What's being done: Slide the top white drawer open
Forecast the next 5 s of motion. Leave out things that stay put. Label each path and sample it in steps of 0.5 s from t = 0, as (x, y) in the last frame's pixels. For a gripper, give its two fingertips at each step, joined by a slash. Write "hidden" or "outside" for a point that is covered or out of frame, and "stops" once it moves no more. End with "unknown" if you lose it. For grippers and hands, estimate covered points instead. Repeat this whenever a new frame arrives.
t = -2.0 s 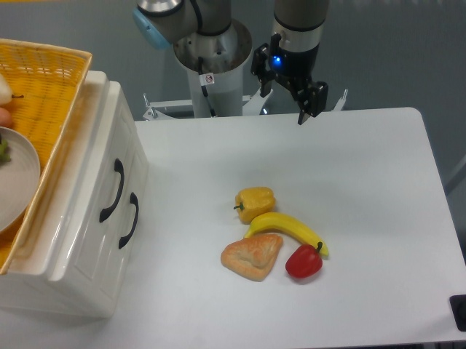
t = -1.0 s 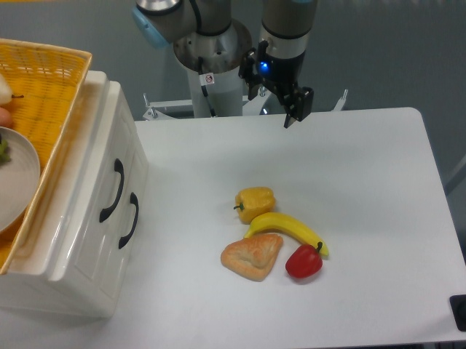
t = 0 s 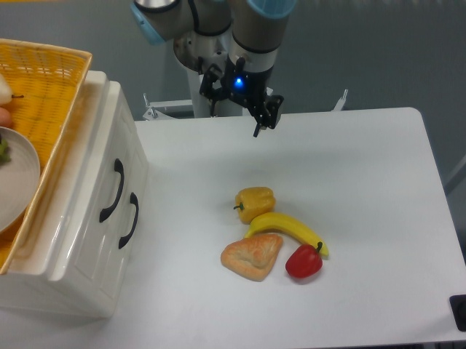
gripper: (253, 134)/(214, 114) (240, 141)/(197, 129) (228, 156)/(182, 147) (213, 167)/(168, 162) (207, 181)/(161, 174) (195, 191)/(150, 183) (189, 195)/(144, 186) (181, 197)/(136, 188) (176, 198)/(131, 190) (175, 199)/(130, 191) (172, 200)/(127, 191)

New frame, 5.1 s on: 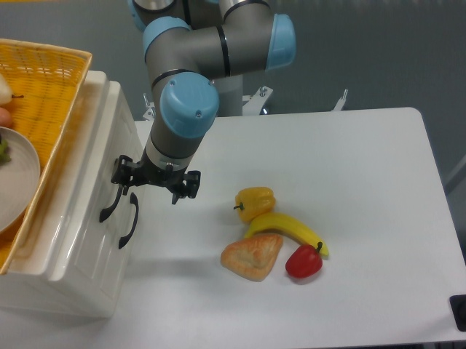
gripper: (172, 200)/(127, 191) (171, 200)/(126, 192) (169, 200)/(125, 191) (164, 200)/(120, 191) (164, 200)/(120, 190) (161, 200)/(117, 190) (161, 200)/(117, 190) (161, 200)/(117, 191) stops

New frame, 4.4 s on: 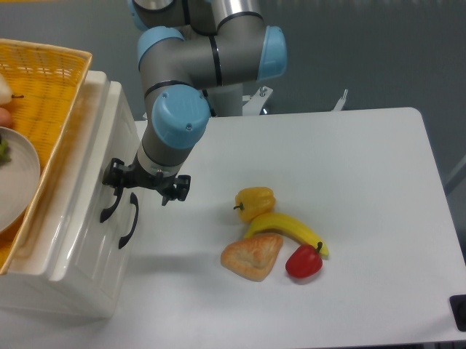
white drawer with black handle: (50, 189) (51, 189) (52, 189) (52, 189) (55, 189) (58, 190) (60, 190) (66, 190) (72, 190) (84, 190) (95, 190)
gripper: (162, 201)/(119, 192) (163, 202)/(120, 193) (164, 203)/(120, 193) (164, 204)/(120, 194) (165, 205)/(121, 195) (168, 205)/(125, 196) (171, 206)/(127, 196) (178, 205)/(134, 197) (183, 207)/(139, 197) (193, 208)/(150, 198) (206, 209)/(163, 198)

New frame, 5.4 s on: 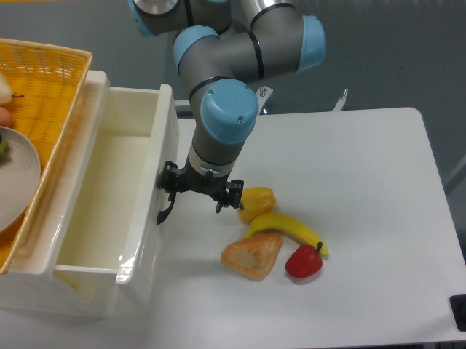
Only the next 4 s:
white drawer with black handle: (105, 190) (114, 190) (122, 190) (127, 192) (133, 194) stops
gripper: (216, 208)/(173, 198) (225, 208)/(182, 197) (232, 208)/(189, 198) (240, 208)/(197, 198) (245, 211)/(203, 202) (245, 212)/(202, 203) (245, 212)/(202, 203) (245, 211)/(203, 202) (258, 218)/(215, 205)

